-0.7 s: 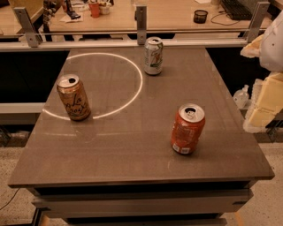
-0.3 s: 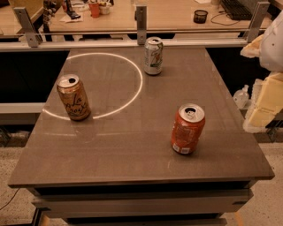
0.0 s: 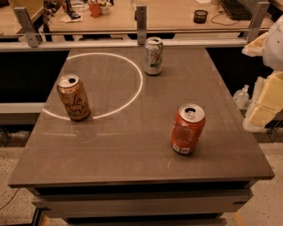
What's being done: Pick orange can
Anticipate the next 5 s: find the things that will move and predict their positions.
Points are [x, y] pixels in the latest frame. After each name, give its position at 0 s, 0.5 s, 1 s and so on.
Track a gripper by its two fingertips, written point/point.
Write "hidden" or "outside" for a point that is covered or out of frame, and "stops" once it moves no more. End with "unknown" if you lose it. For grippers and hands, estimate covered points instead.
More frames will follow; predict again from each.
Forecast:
robot gripper: [249, 127]/[244, 52] [235, 110]/[247, 43] [201, 97]/[223, 30] [158, 85]/[186, 16] [115, 74]/[149, 2] [92, 81]/[119, 4] [86, 87]/[105, 11] [84, 93]/[97, 19] [84, 100]/[92, 33] [84, 108]/[88, 47] [79, 116]/[84, 60]

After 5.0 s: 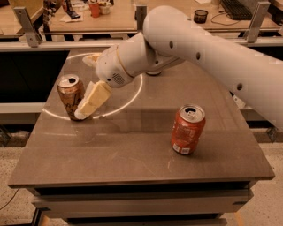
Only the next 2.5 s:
orange LaCroix can: [74, 98] [74, 98] [74, 98] [73, 99] [81, 88] [89, 78]
robot gripper: [79, 116]/[84, 60] [71, 118]/[80, 66] [66, 114]/[77, 72] [63, 108]/[75, 78] [69, 95]/[82, 69] [77, 83]/[90, 58]

